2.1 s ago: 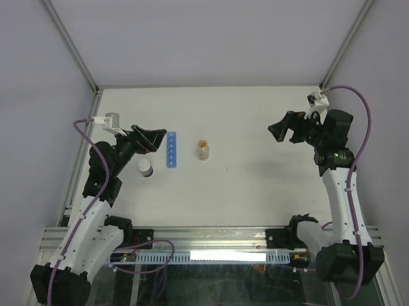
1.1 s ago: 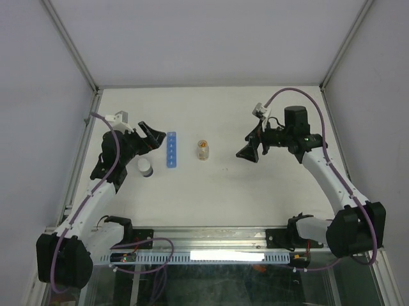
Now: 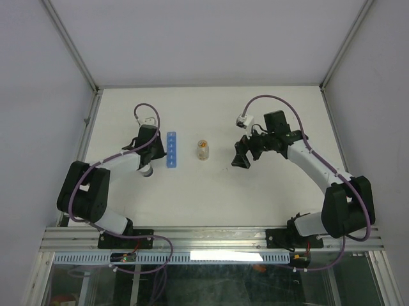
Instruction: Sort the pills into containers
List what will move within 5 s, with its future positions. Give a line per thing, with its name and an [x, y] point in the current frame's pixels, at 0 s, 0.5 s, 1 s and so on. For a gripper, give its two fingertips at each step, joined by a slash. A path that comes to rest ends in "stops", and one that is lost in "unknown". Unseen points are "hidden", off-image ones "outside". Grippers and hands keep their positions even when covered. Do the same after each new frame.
blue pill organizer: [171, 150] [179, 149] stops
clear pill bottle with orange cap: [203, 150] [203, 150] [203, 150] [203, 150] [203, 150] [203, 150] [203, 150] [211, 144] [225, 133] [235, 128] [236, 129]
robot's left gripper: [163, 152]/[163, 152] [181, 159]/[182, 159] [185, 159]/[189, 159] [179, 149]/[191, 151] [167, 140]/[178, 139] [171, 145]/[185, 145] [165, 146]/[181, 149] [165, 146]/[181, 149] [166, 146]/[181, 149] [168, 147]/[182, 151] [166, 149]/[181, 151]
robot's right gripper: [232, 164]/[241, 149] [233, 164]/[242, 150] [230, 168]/[236, 154] [227, 171]/[232, 156] [225, 162]/[229, 143] [205, 158]/[213, 142] [198, 153]/[208, 139] [202, 151]/[207, 144] [220, 137]/[226, 131] [230, 132]/[241, 123] [228, 127]/[236, 109]

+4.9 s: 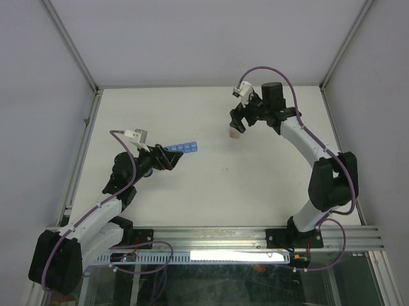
blue pill organizer: [180, 150] [180, 150] [180, 150] [183, 154] [200, 168] [230, 177] [231, 178] [227, 182] [226, 182] [226, 182] [225, 178]
robot's left gripper: [167, 148]/[181, 151] [156, 145]/[171, 146] [149, 146]/[165, 146] [149, 146]/[165, 146] [154, 148]/[170, 149] [171, 156]/[184, 158] [182, 162]/[194, 164] [185, 163]/[197, 165] [193, 163]/[199, 164] [203, 169]/[205, 169] [204, 176]/[206, 176]
robot's right gripper: [230, 125]/[241, 110] [207, 152]/[201, 134] [195, 151]/[191, 136] [191, 152]/[190, 144] [219, 171]/[217, 164] [246, 180]/[245, 172] [248, 180]/[247, 172] [243, 187]/[240, 173] [243, 181]/[242, 168] [243, 193]/[243, 193] [231, 170]/[231, 170]

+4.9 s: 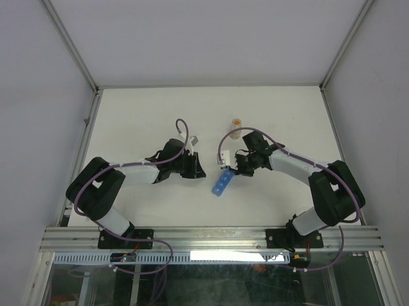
blue pill organizer: [226, 178] [223, 176] [222, 176] [220, 177] [215, 186] [213, 187] [213, 187] [213, 187] [214, 185] [219, 172] [219, 171]
robot's left gripper: [204, 175]/[206, 175] [200, 177]/[203, 178] [187, 163]/[201, 169] [184, 158]/[199, 164] [184, 166]/[197, 174] [194, 174]/[205, 191] [193, 171]/[205, 191] [193, 171]/[204, 191] [193, 170]/[205, 190] [188, 165]/[202, 171] [197, 169]/[207, 168]
robot's right gripper: [234, 174]/[234, 174] [221, 171]/[221, 167] [227, 185]/[231, 168] [226, 186]/[228, 176] [224, 189]/[223, 181] [227, 196]/[223, 181] [231, 194]/[227, 178] [226, 192]/[223, 180] [226, 190]/[224, 181] [231, 176]/[230, 168] [229, 176]/[228, 167]

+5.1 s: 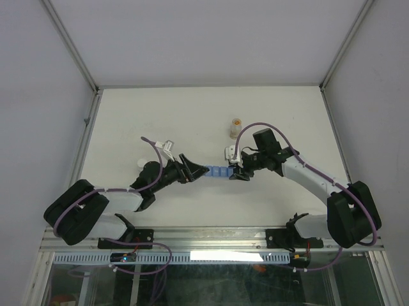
blue pill organizer: [219, 171] [217, 174] [217, 174] [217, 175] [217, 177] [215, 177] [212, 175] [215, 157] [215, 160] [212, 161] [212, 161]
robot's left gripper: [200, 170]/[208, 168] [207, 171]/[210, 170] [207, 171]/[209, 170] [207, 172]/[209, 171] [207, 174]/[209, 173] [207, 175]/[209, 175] [203, 171]/[205, 171] [207, 153]/[209, 152] [201, 157]/[209, 153] [188, 142]/[199, 141] [211, 101]/[222, 105]
robot's right gripper: [229, 177]/[228, 168] [227, 179]/[226, 170] [227, 179]/[226, 170] [228, 180]/[228, 167] [229, 171]/[230, 160] [228, 169]/[229, 163] [232, 166]/[235, 153] [240, 161]/[244, 148] [242, 161]/[246, 148] [250, 155]/[255, 142] [255, 128]/[263, 116]

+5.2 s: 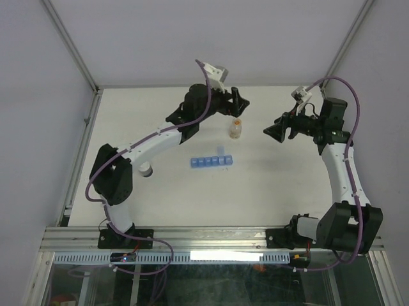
clear pill bottle with orange cap: [236, 129] [236, 129] [236, 129] [235, 129] [236, 129] [236, 130] [236, 142] [238, 151] [239, 149] [238, 148] [236, 155]
robot's left gripper: [231, 95]/[247, 101] [225, 113]/[240, 118] [230, 124]/[243, 128] [233, 118]/[242, 121] [234, 119]/[244, 123] [236, 121]/[243, 123] [234, 123]/[241, 126] [231, 139]/[236, 142] [234, 139]/[239, 142] [227, 137]/[239, 148] [223, 144]/[226, 166]
robot's right gripper: [264, 130]/[274, 121] [270, 129]/[281, 122] [269, 131]/[279, 125] [267, 132]/[277, 126] [267, 132]/[276, 126] [266, 132]/[276, 126] [258, 147]/[267, 130] [242, 163]/[243, 141] [232, 159]/[235, 144] [232, 158]/[234, 148] [232, 167]/[231, 156]

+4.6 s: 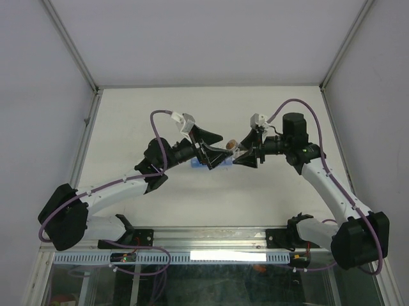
clear pill bottle with orange cap: [238, 149] [235, 157] [235, 158] [234, 154] [234, 155] [234, 158] [235, 160] stops
robot's left gripper: [222, 136]/[232, 150] [226, 148]/[228, 165] [230, 152]/[231, 162] [227, 150]/[231, 156] [221, 149]/[233, 158] [215, 152]/[222, 175] [219, 156]/[224, 181] [221, 158]/[224, 183] [225, 156]/[228, 178] [228, 154]/[231, 171] [229, 156]/[231, 166]
robot's right gripper: [233, 160]/[233, 150] [231, 169]/[230, 158] [230, 170]/[230, 159] [230, 166]/[230, 155] [229, 162]/[231, 151] [231, 167]/[230, 156] [231, 171]/[230, 160] [232, 173]/[230, 161] stops

